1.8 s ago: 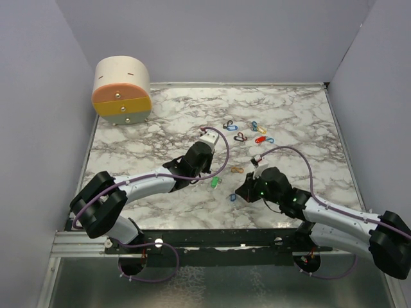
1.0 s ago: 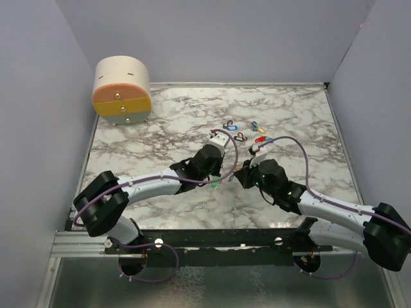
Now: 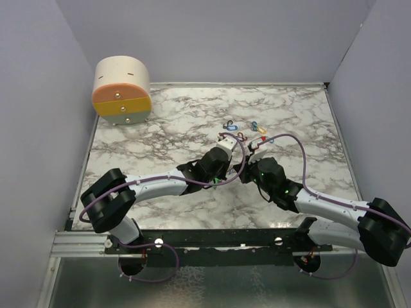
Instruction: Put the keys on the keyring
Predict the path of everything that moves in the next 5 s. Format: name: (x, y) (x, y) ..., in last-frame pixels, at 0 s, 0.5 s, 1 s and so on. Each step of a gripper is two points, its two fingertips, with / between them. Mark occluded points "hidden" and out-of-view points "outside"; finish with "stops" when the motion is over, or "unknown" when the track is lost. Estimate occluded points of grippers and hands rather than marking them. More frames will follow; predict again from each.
blue tagged key: (231, 172) (232, 172) (232, 172) (232, 172) (232, 173) (232, 173) hidden hidden hidden (200, 147) (202, 141)
robot's left gripper: (227, 165)/(228, 165) (230, 163)/(230, 164) (230, 164)/(230, 164) (229, 164)/(230, 164) (231, 163)/(231, 163) (230, 162)/(231, 163) (231, 159)/(231, 159) (227, 156)/(227, 156) (205, 142)/(206, 142) (202, 139)/(202, 139) (204, 128)/(205, 128)
robot's right gripper: (234, 165)/(235, 165) (234, 166)/(234, 166) (233, 166)/(234, 166) (233, 166)/(234, 166) (233, 166)/(233, 165) (232, 166)/(233, 165) (230, 168)/(233, 166) (241, 163)/(246, 162) (237, 165)/(253, 161) stops

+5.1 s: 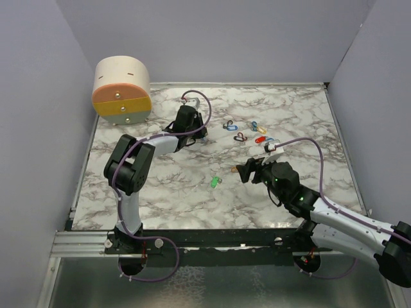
blue tagged key: (203, 139) (205, 138) (207, 138) (207, 139) (208, 139) (210, 140) (210, 141) (211, 142) (214, 139) (213, 132) (207, 133)
orange carabiner clip: (205, 134) (208, 132) (210, 132) (211, 133) (211, 133) (212, 135) (213, 135) (213, 135) (213, 130) (211, 124) (209, 126)
robot's left gripper: (203, 130)/(205, 130) (199, 128)/(209, 127) (200, 131)/(209, 130) (201, 132)/(210, 130) (202, 128)/(211, 128) (204, 130)/(213, 130) (205, 133)/(213, 133) (205, 132)/(214, 132) (205, 133)/(214, 132) (199, 131)/(208, 130) (192, 136)/(203, 135)
robot's right gripper: (237, 165)/(253, 161) (238, 165)/(253, 161) (230, 166)/(246, 161) (212, 148)/(223, 145) (214, 136)/(221, 134) (211, 138)/(218, 136) (212, 138)/(217, 136) (214, 136)/(214, 136) (216, 135)/(217, 134) (214, 128)/(214, 128) (206, 128)/(211, 126)

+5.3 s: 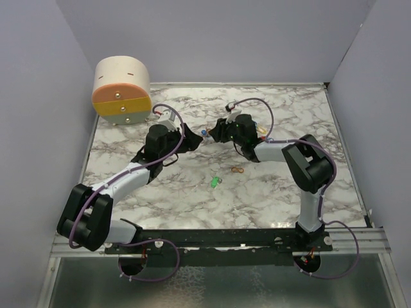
robot's left gripper: (191, 139)/(202, 137) (192, 152)/(204, 151) (205, 166)/(218, 168) (205, 166)/(218, 168) (204, 166)/(218, 168) (202, 170)/(215, 172) (201, 171)/(214, 174) stops
robot's right gripper: (209, 132)/(215, 130) (224, 143)/(233, 140) (237, 162)/(246, 161) (236, 174)/(247, 173) (230, 170)/(240, 170) (236, 170)/(247, 170) (235, 173)/(245, 172) (229, 173)/(239, 172) (225, 165)/(235, 165) (224, 162)/(235, 161) (228, 164)/(237, 162)

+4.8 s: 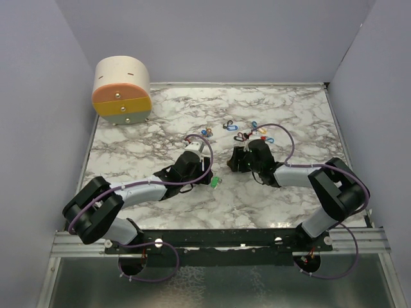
robot's left gripper: (199, 171)/(212, 174) (199, 171)/(212, 173) (198, 172)/(211, 174) (197, 172)/(210, 174) (197, 172)/(210, 174) (197, 171)/(210, 174) (200, 172)/(213, 175) (206, 179)/(218, 182) (212, 177)/(225, 181) (211, 178)/(223, 182) (204, 178)/(217, 182)
robot's right gripper: (229, 163)/(239, 162) (225, 164)/(233, 162) (227, 164)/(233, 163) (226, 165)/(232, 164) (229, 165)/(230, 164) (229, 165)/(230, 165) (233, 168)/(234, 168) (236, 165)/(237, 165) (239, 165)/(240, 164) stops

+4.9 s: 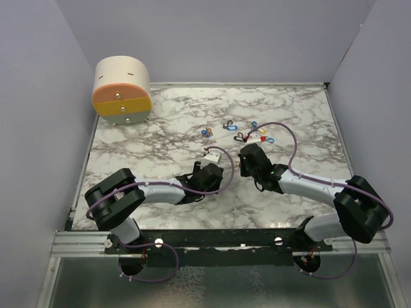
orange carabiner clip: (240, 164) (240, 164) (237, 166) (232, 169) (228, 172) (216, 173) (213, 172) stops
robot's left gripper: (204, 178)/(217, 182) (200, 175)/(213, 178) (197, 169)/(211, 173) (198, 169)/(213, 172) (190, 169)/(207, 171) (184, 170)/(202, 172) stops
robot's right gripper: (241, 165)/(242, 164) (241, 165)/(242, 165) (241, 165)/(242, 165) (239, 167)/(240, 167) (231, 173)/(232, 173) (218, 172)/(219, 171) (215, 171)/(216, 171) stops

